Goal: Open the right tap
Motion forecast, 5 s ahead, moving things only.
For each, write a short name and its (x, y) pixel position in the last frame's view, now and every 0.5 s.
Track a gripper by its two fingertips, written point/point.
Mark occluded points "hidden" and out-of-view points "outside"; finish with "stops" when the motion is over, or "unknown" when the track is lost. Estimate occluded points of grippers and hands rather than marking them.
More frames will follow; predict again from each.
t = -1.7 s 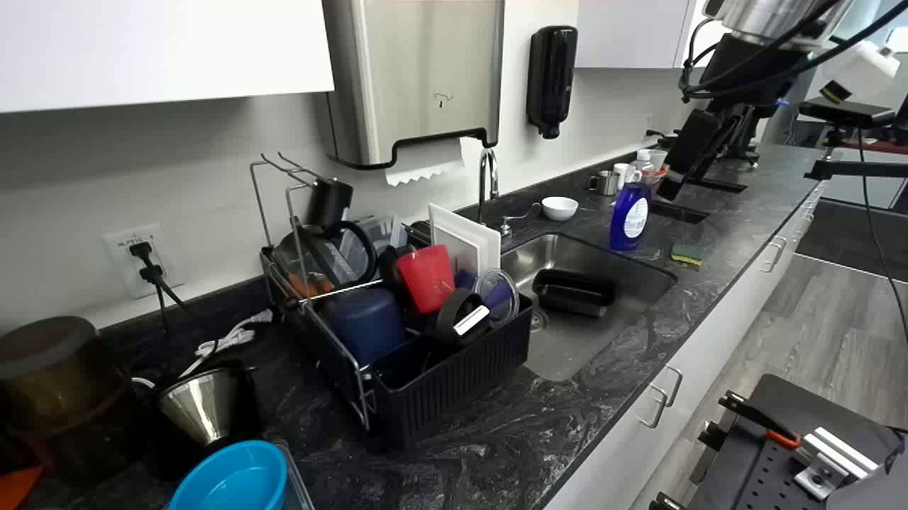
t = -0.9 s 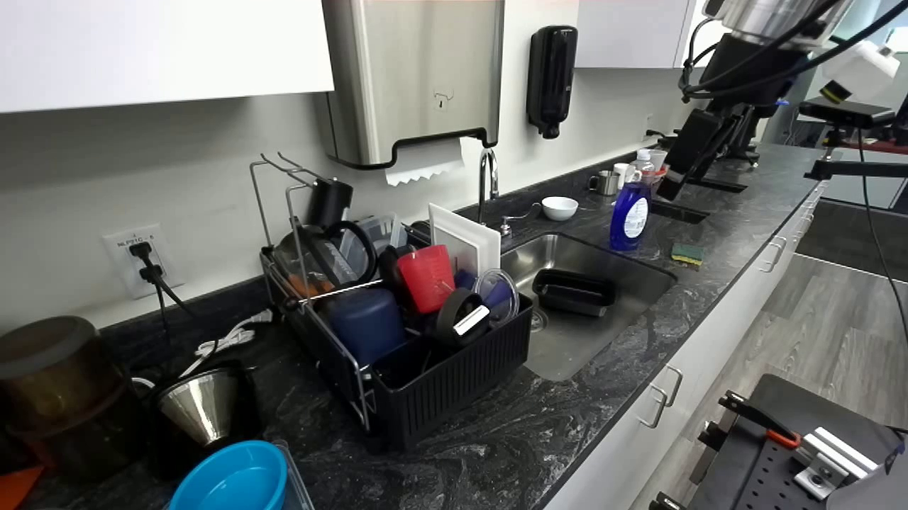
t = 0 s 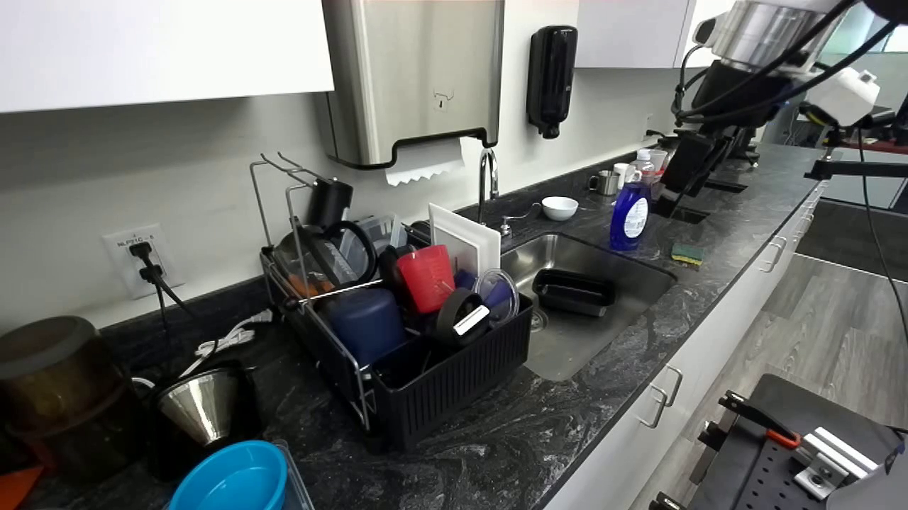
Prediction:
gripper: (686, 192)/(662, 212) (656, 205)/(634, 222) (630, 220)/(608, 237) (610, 213)/(587, 230) (597, 211)/(575, 228) (577, 203)/(556, 221) (563, 201)/(548, 218) (568, 189)/(556, 205) (568, 182)/(556, 197) stops

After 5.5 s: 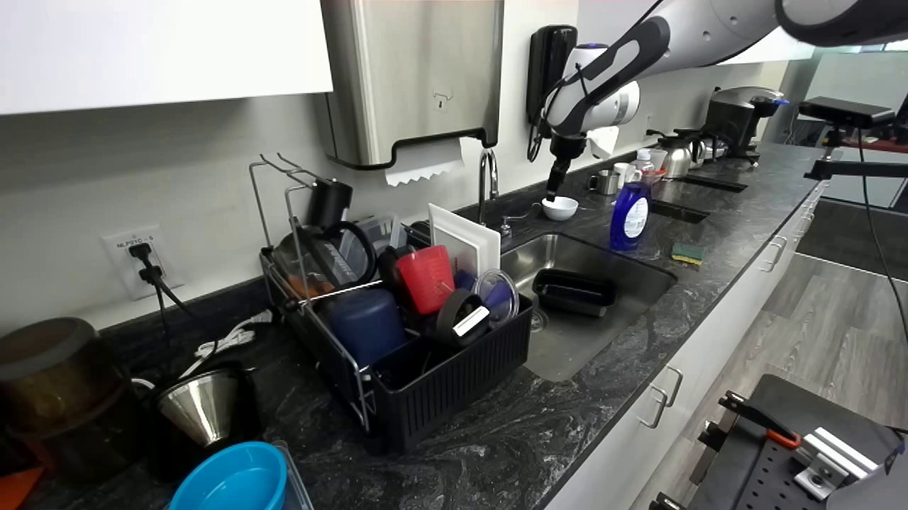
gripper: (558, 182)/(551, 200) (549, 184)/(545, 202) (544, 187)/(542, 205) (541, 194)/(541, 211) (541, 196)/(542, 212) (538, 204)/(538, 221) stops

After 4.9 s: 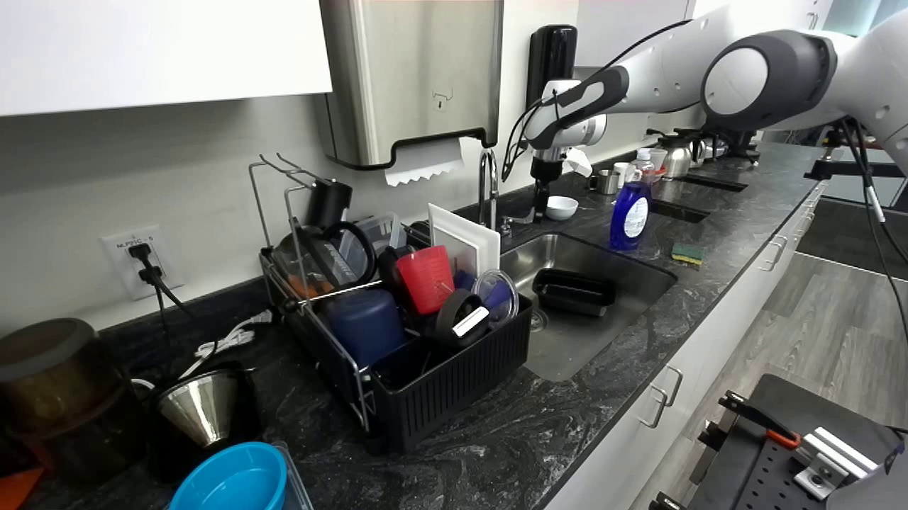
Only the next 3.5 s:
gripper: (535, 209)/(537, 223) (536, 209)/(539, 223) (537, 210)/(539, 224) (538, 212)/(540, 225) (546, 201)/(544, 215) (556, 181)/(550, 194) (562, 168)/(555, 181) (571, 151)/(563, 165)

